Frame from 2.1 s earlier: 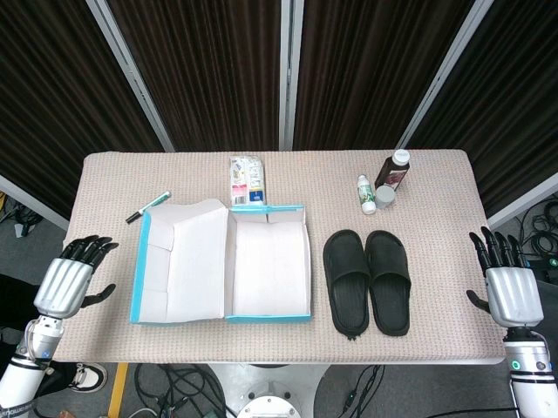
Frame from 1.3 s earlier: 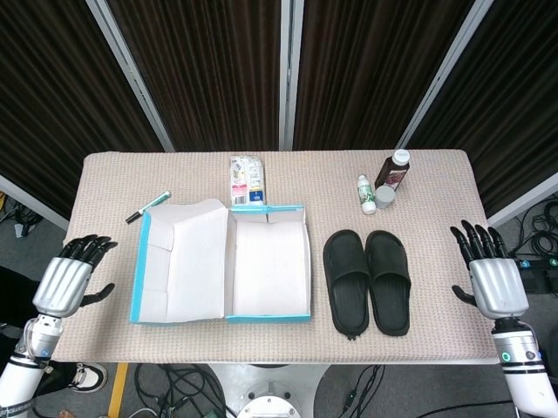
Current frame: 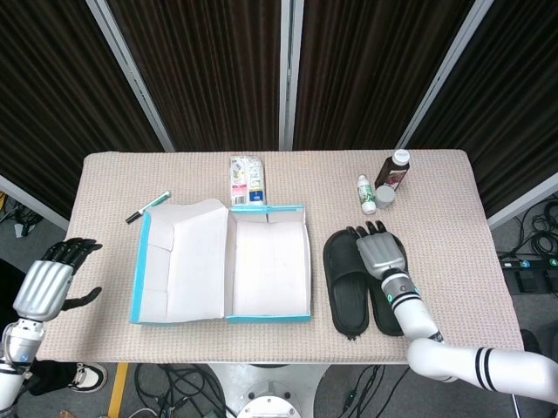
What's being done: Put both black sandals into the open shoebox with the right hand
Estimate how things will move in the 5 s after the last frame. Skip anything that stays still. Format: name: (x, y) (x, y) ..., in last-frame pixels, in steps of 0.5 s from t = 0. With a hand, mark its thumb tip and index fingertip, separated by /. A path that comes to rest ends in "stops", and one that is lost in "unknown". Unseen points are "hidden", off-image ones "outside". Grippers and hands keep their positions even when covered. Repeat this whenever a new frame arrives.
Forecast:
black slide sandal: (347, 282) (347, 282) (347, 282) (347, 282) (348, 277) (353, 266) (351, 251) (329, 240) (292, 242) (267, 248) (254, 254)
right robot hand: (357, 274)/(348, 228) (344, 273)/(332, 226) (341, 272)/(327, 229) (342, 271)/(327, 228) (346, 267)/(333, 222) (355, 260)/(344, 213) (359, 250)/(346, 200) (345, 241)/(324, 188) (309, 238)/(288, 190) (283, 242)/(267, 198) (271, 248)/(253, 206)

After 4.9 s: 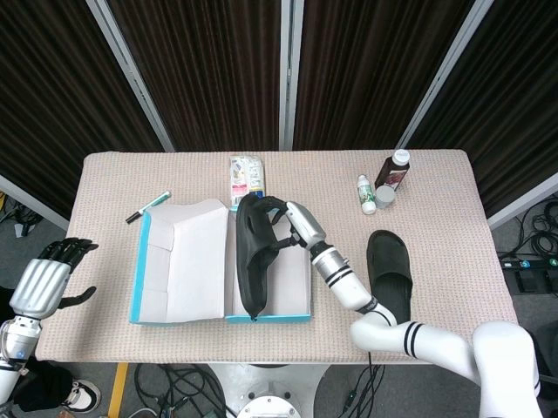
black slide sandal: (255, 253) (247, 258) (243, 259) (240, 259) (239, 259) (241, 261) (244, 264) (245, 267) (245, 271) stops
right robot hand: (273, 247)/(255, 205) (264, 250)/(247, 209) (261, 251)/(242, 211) (257, 251)/(239, 212) (256, 252)/(238, 213) (257, 254)/(241, 216) (259, 257)/(242, 220) (260, 261)/(240, 225) (257, 269)/(235, 227) (259, 267)/(239, 212) (262, 266)/(239, 205)

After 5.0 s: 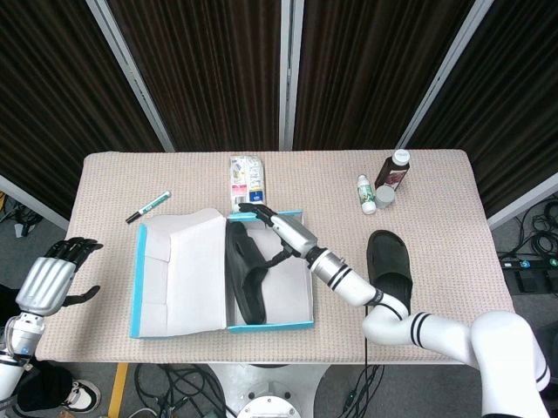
black slide sandal: (389, 282) (389, 282) (389, 282) (389, 282) (389, 282) (389, 282) (389, 283) (388, 283) (382, 271) (346, 262) (304, 263)
right robot hand: (262, 266)/(239, 205) (306, 243)/(292, 180) (373, 247)/(363, 183) (408, 268)/(395, 209) (404, 279)/(390, 228) (392, 276)/(380, 230) (389, 274)/(374, 233) (388, 273)/(372, 227) (386, 264)/(368, 215) (358, 257)/(335, 208) (323, 258)/(294, 208)

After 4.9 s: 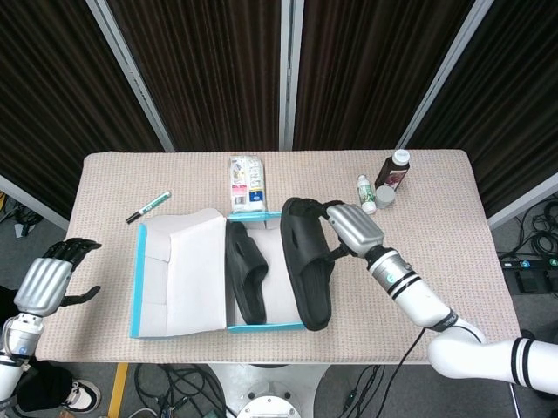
black slide sandal: (307, 263) (293, 264) (288, 264) (288, 267) (289, 268) (287, 272) (286, 276) (287, 277) (291, 276) stops
right robot hand: (326, 258)/(297, 207) (312, 258)/(282, 212) (305, 257)/(276, 213) (305, 260)/(277, 218) (307, 261)/(279, 221) (303, 266)/(278, 225) (297, 271)/(274, 219) (296, 270)/(269, 213) (290, 275)/(264, 219) stops

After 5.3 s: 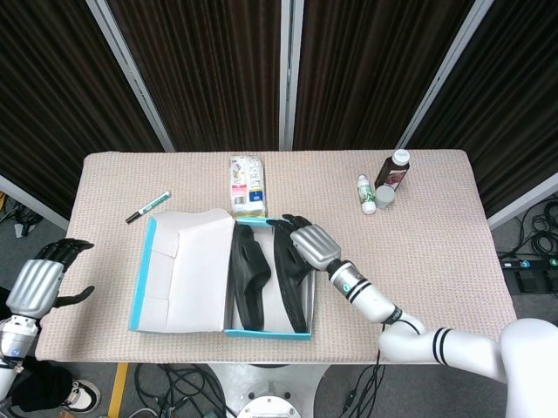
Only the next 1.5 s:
right robot hand: (295, 276)/(267, 222) (290, 271)/(260, 220) (315, 254)/(291, 198) (423, 261)/(410, 206)

